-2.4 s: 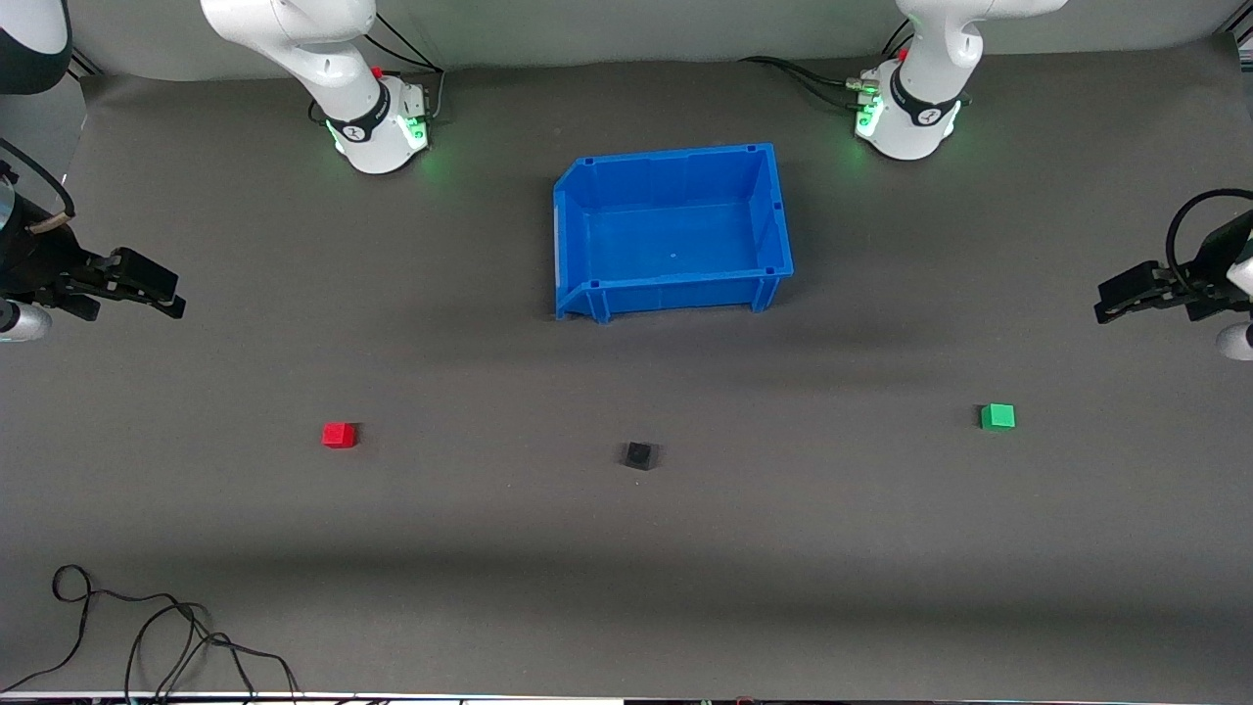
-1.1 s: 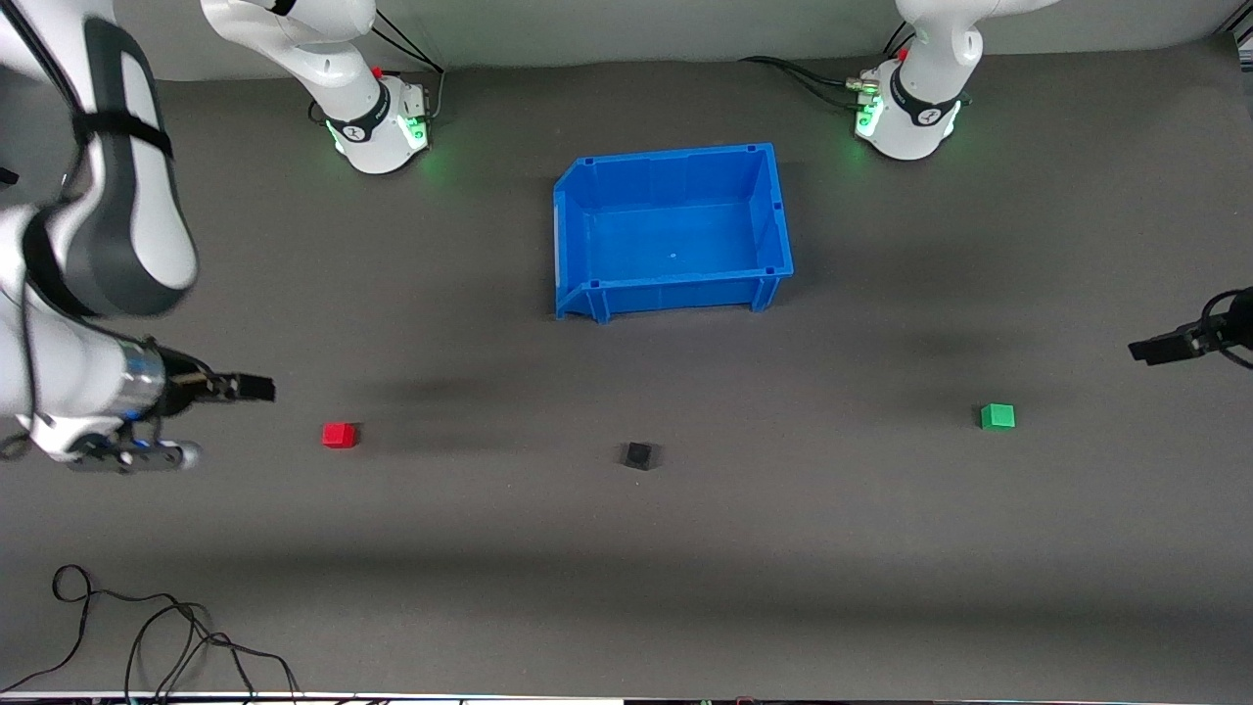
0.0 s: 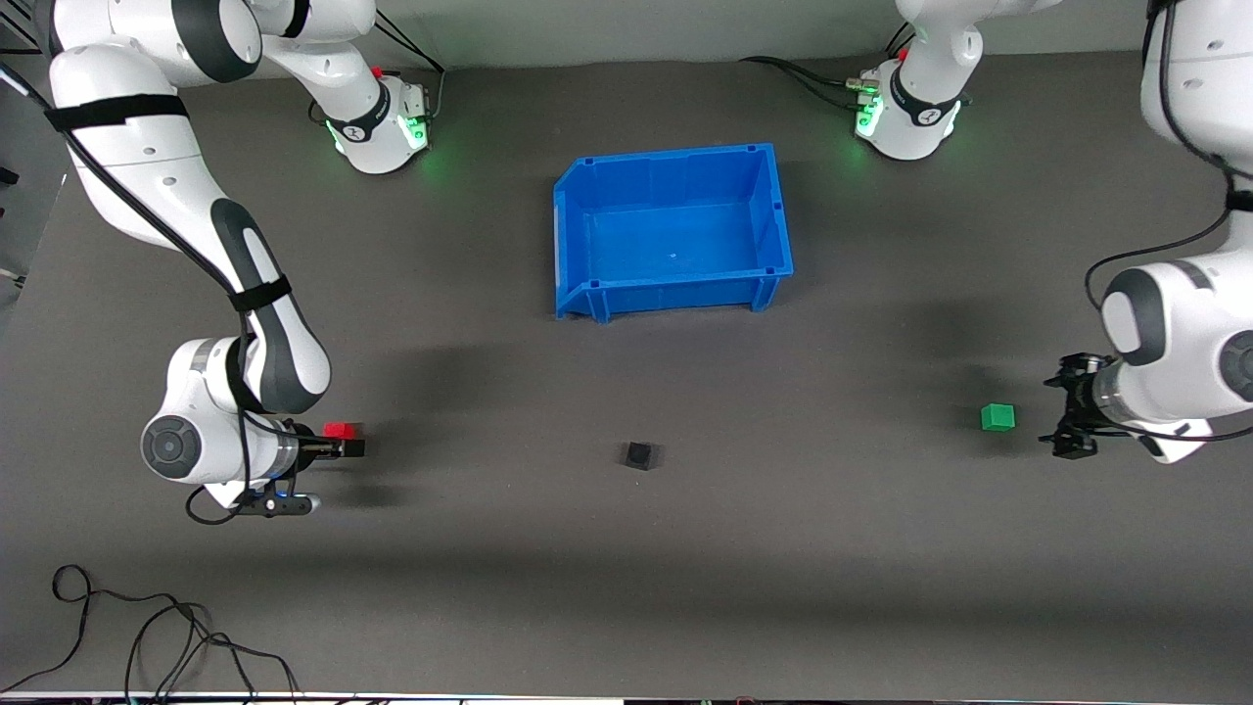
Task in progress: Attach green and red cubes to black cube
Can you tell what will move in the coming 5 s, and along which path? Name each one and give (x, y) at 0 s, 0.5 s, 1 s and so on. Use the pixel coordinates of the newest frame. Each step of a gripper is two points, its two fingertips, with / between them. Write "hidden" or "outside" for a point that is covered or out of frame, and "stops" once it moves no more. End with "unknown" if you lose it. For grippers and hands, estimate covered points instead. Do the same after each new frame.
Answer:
red cube: (339, 435) (339, 435) (344, 437) (372, 448) (399, 459) (444, 465) (504, 467) (563, 469) (595, 466) (596, 465) (606, 460)
green cube: (999, 417) (999, 417) (999, 417) (999, 419) (1000, 420) (950, 426) (861, 435) (772, 444) (709, 453) (676, 456) (667, 454)
robot's left gripper: (1046, 433)/(1052, 382) (1016, 435)/(1018, 388) (996, 438)/(1000, 394) (1009, 436)/(1011, 394) (1008, 427)/(1009, 405) (1011, 435)/(1012, 411) (891, 459)/(889, 435) (772, 466)/(771, 444) (722, 463)/(720, 441) (691, 462)/(689, 441) (683, 462)/(681, 441)
robot's right gripper: (308, 448)/(358, 449) (317, 449)/(362, 449) (333, 449)/(353, 449) (349, 457)/(365, 464) (375, 462)/(382, 480) (441, 463)/(444, 485) (509, 471)/(510, 494) (565, 471)/(565, 494) (586, 460)/(587, 481) (587, 460)/(586, 481) (597, 454)/(595, 475)

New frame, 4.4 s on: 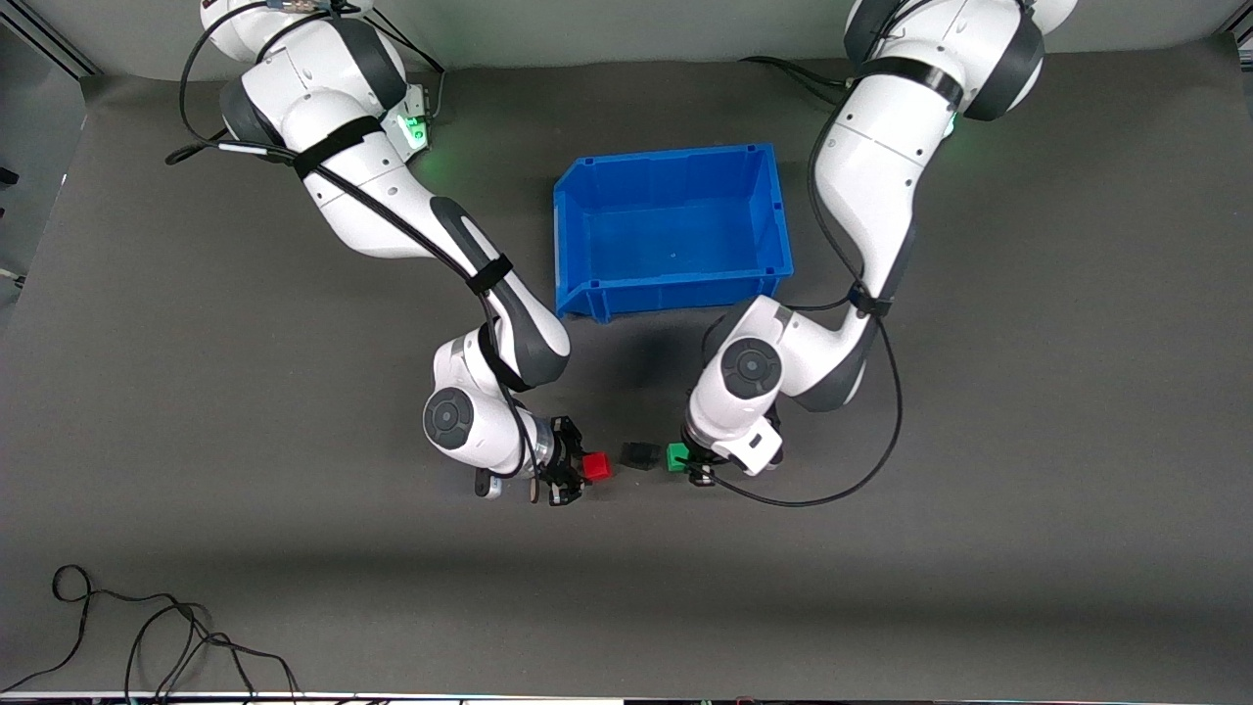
robot's left gripper: (695, 464)/(693, 442) (683, 461)/(681, 440) (679, 459)/(677, 438) (680, 460)/(678, 439) (679, 460)/(677, 439) (685, 485)/(682, 436) (770, 488)/(788, 431) (875, 438)/(922, 400) (982, 379)/(1051, 364) (1050, 344)/(1129, 343) (1087, 315)/(1172, 316)
robot's right gripper: (586, 461)/(586, 482) (596, 454)/(595, 475) (609, 454)/(607, 475) (610, 454)/(609, 475) (616, 446)/(613, 487) (620, 446)/(616, 499) (602, 441)/(601, 500) (497, 393)/(511, 459) (303, 309)/(348, 361) (115, 285)/(186, 295) (117, 333)/(188, 337)

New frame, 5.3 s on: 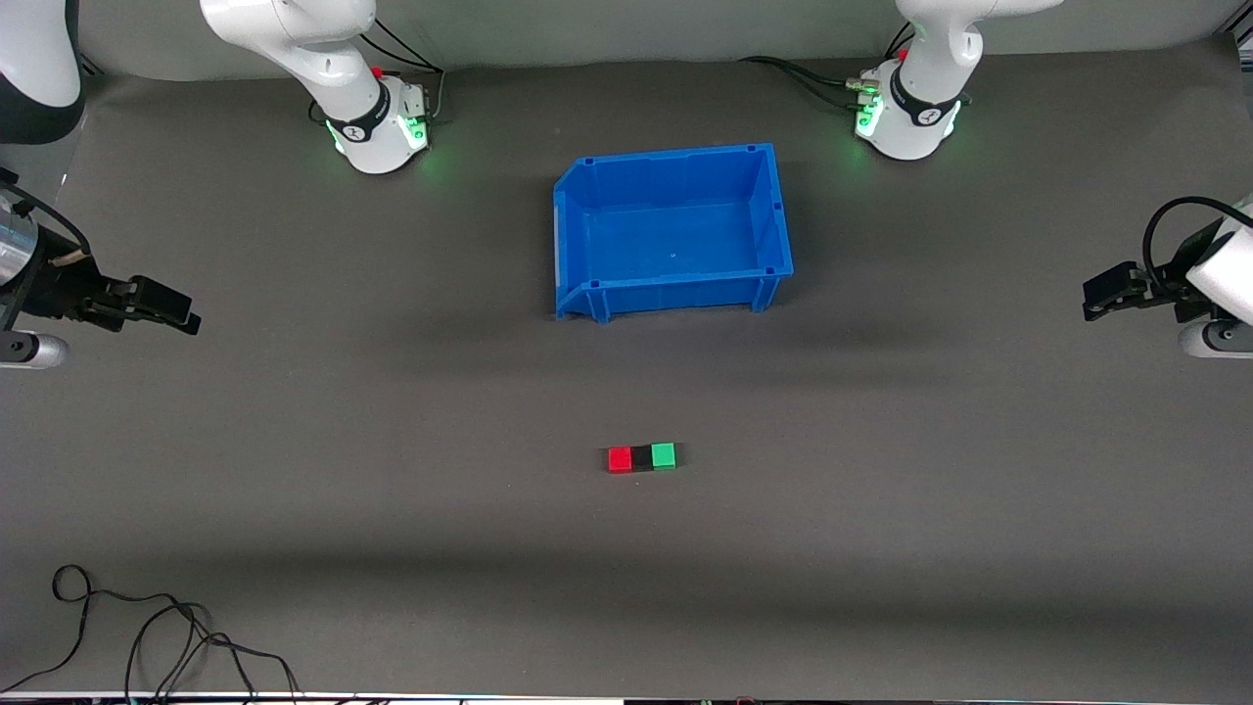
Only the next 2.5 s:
robot's right gripper: (125, 324)/(194, 327) (123, 322)/(193, 325) (109, 322)/(183, 324) (86, 308)/(164, 305) (105, 307)/(177, 310) (92, 306)/(162, 312)

